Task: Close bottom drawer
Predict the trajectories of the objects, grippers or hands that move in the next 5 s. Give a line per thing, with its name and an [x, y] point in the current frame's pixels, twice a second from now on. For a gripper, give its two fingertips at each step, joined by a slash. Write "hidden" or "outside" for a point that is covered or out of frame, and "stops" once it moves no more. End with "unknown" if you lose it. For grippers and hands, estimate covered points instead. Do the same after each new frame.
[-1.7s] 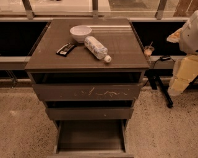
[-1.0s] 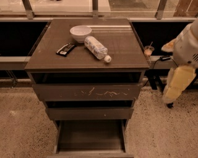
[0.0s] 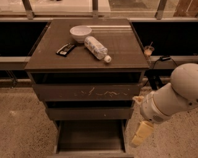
robot gripper with yellow fingers: [133, 98]/[132, 146] [130, 102]/[131, 148] [127, 106]/[129, 149] [124, 111]/[127, 151] [121, 115]/[125, 152] [117, 118]/[119, 153] [116, 125]/[117, 157] [117, 129]/[118, 157] [115, 135]/[117, 157] [113, 141]/[115, 157] [111, 145]/[113, 157]

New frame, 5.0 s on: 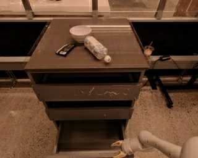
gray wooden bottom drawer: [91, 140] [91, 140] [91, 139] [91, 139] [91, 139] [91, 137] [91, 134] [91, 132] stops
robot gripper with yellow fingers: [111, 145]/[113, 157] [112, 140]/[114, 157] [112, 135]/[116, 157] [112, 132]/[116, 157] [110, 135]/[113, 157] [110, 143]/[112, 154] [110, 143]/[111, 152] [110, 136]/[112, 155] [110, 139]/[112, 156] [109, 148]/[110, 154] [109, 151]/[109, 153]

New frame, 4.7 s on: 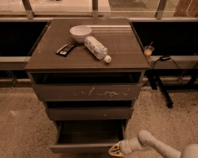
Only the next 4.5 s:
gray wooden bottom drawer: [91, 132] [91, 132] [91, 131] [91, 131] [91, 131] [91, 129] [91, 124] [91, 119] [91, 118] [91, 118]
robot gripper with yellow fingers: [109, 151]/[109, 153] [109, 151]/[109, 153] [109, 152]/[109, 154] [110, 151]/[110, 153] [110, 150]/[110, 152] [111, 148]/[110, 152] [111, 145]/[111, 155] [112, 141]/[111, 157] [110, 142]/[110, 152] [112, 139]/[112, 143]

